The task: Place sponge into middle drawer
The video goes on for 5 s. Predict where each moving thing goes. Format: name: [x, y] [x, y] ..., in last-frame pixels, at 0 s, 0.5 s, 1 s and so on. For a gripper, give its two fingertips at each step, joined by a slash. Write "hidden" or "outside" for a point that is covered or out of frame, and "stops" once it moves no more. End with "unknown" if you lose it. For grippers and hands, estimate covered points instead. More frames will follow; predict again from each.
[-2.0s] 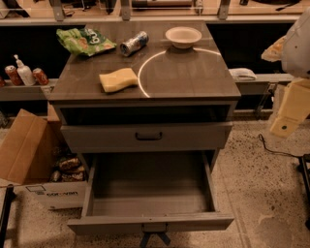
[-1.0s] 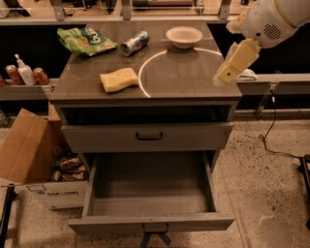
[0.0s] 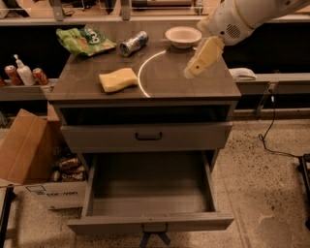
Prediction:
yellow sponge: [118, 80] [118, 80] [118, 80] [118, 80] [118, 80] [118, 80] [118, 80] [117, 77] [117, 73] [116, 80] [116, 88]
robot gripper: [187, 77]/[186, 70] [168, 77]/[168, 69] [153, 77]/[153, 69] [141, 83]/[141, 73] [129, 88]/[129, 76] [119, 93]/[120, 79] [114, 93]/[115, 79] [112, 87]/[112, 80] [112, 82]/[112, 76] [111, 90]/[111, 84] [110, 99]/[110, 92]

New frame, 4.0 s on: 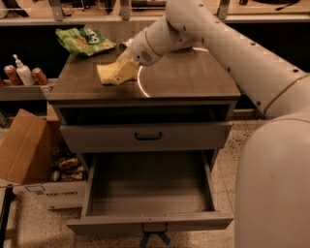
yellow sponge: [117, 73] [116, 80] [116, 88] [116, 103] [117, 131] [121, 143] [125, 155] [134, 166] [154, 176] [158, 180] [163, 183]
robot gripper: [112, 82]/[112, 76] [111, 90]/[111, 84] [110, 99]/[110, 92] [109, 114]/[109, 107] [108, 143]/[108, 136] [113, 155]/[112, 148] [117, 166]/[116, 159] [127, 178]/[126, 171] [146, 187]/[145, 180] [150, 190]/[149, 183] [156, 192]/[155, 186]

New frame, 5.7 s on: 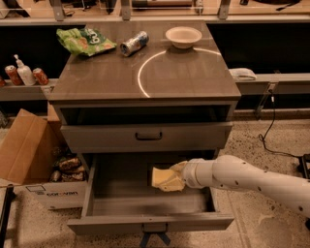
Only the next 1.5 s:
yellow sponge: [168, 178] [169, 175] [169, 171] [169, 168]
robot gripper: [161, 187]/[160, 182] [162, 183]/[161, 177] [162, 179]/[161, 173] [162, 176]/[161, 170]

